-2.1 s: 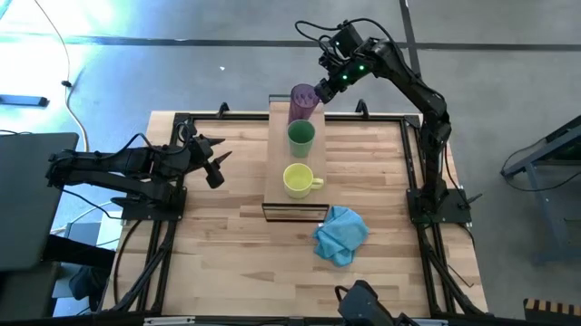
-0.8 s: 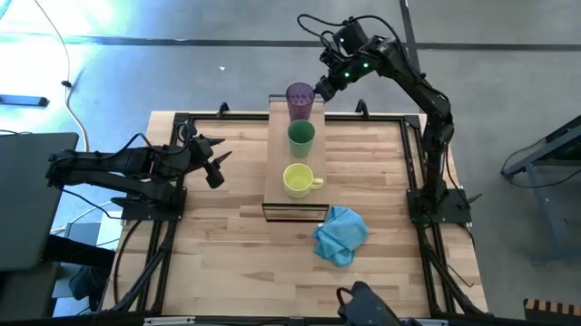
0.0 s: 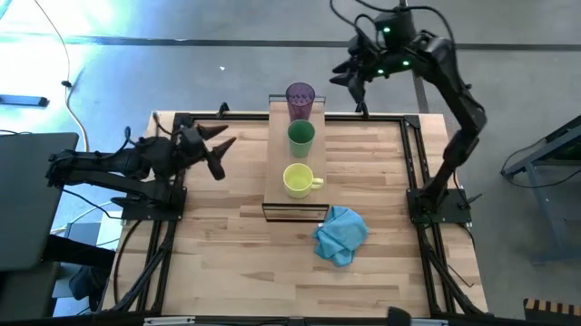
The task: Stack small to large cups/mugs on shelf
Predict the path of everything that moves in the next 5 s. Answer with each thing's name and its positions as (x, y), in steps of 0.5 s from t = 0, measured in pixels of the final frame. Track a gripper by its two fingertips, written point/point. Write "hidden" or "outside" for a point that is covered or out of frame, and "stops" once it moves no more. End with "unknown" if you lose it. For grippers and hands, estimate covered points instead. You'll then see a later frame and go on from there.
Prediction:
robot's left gripper: (229, 127)/(236, 138) (223, 114)/(228, 124) (225, 121)/(228, 133) (230, 126)/(233, 139) (224, 124)/(227, 138) (208, 119)/(211, 132) (200, 117)/(203, 131) (198, 114)/(202, 127) (199, 114)/(203, 127) (203, 117)/(207, 130) (211, 125)/(215, 138)
robot's right gripper: (329, 80)/(332, 73) (357, 82)/(358, 71) (373, 101)/(370, 89) (360, 109)/(358, 102) (362, 100)/(360, 89) (389, 88)/(388, 75) (418, 86)/(420, 71) (420, 94)/(422, 82) (364, 121)/(364, 111) (375, 141)/(376, 132) (364, 157)/(366, 148)

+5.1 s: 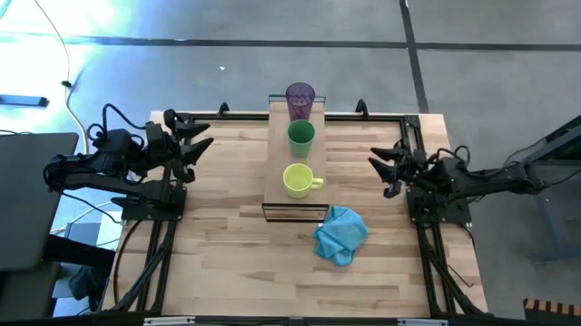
robot's left gripper: (212, 125)/(215, 138) (209, 127)/(211, 140) (211, 134)/(211, 148) (220, 149)/(219, 162) (220, 150)/(221, 162) (224, 153)/(224, 165) (225, 154)/(226, 166) (229, 162)/(229, 175) (222, 162)/(221, 175) (222, 167)/(221, 179) (227, 173)/(226, 185)
robot's right gripper: (368, 157)/(370, 149) (375, 167)/(376, 158) (373, 175)/(374, 167) (373, 174)/(373, 165) (383, 154)/(383, 146) (375, 163)/(376, 154) (371, 169)/(372, 160) (367, 173)/(367, 165) (365, 177)/(365, 169) (363, 181)/(363, 174) (362, 185)/(363, 178)

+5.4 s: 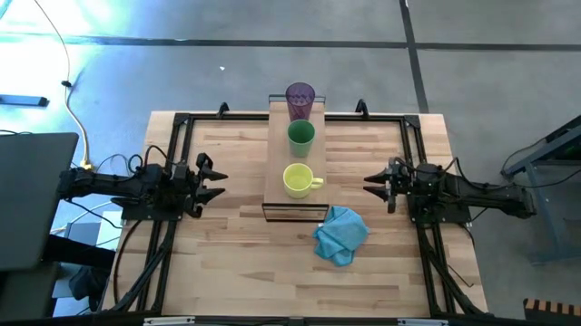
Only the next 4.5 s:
robot's left gripper: (228, 178)/(225, 189) (227, 180)/(224, 192) (234, 188)/(231, 199) (234, 196)/(231, 206) stops
robot's right gripper: (362, 187)/(363, 180) (363, 196)/(363, 188) stops

